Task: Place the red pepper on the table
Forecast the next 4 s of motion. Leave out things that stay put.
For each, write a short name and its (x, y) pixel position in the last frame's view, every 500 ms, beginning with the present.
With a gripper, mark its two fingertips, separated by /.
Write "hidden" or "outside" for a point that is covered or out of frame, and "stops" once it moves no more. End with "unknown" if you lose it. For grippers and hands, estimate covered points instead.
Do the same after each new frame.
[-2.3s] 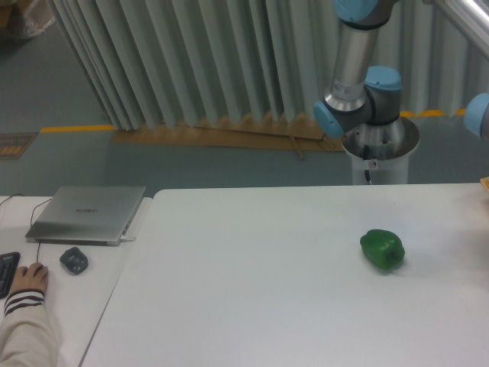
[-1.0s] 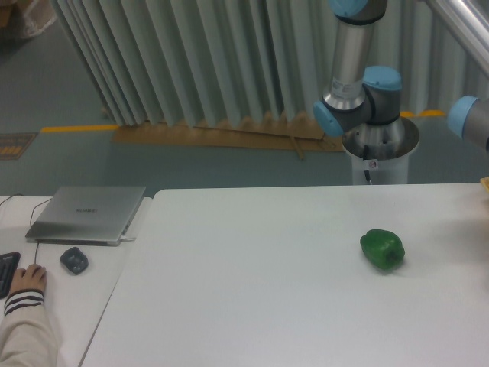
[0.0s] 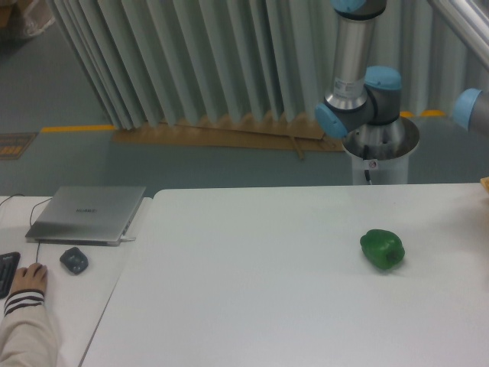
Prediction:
red pepper: hidden hidden hidden hidden (487, 229) (464, 254) (443, 287) (450, 307) (452, 307)
gripper: outside outside outside outside outside (473, 271)/(460, 261) (461, 291)/(436, 267) (474, 286)/(441, 259) outside

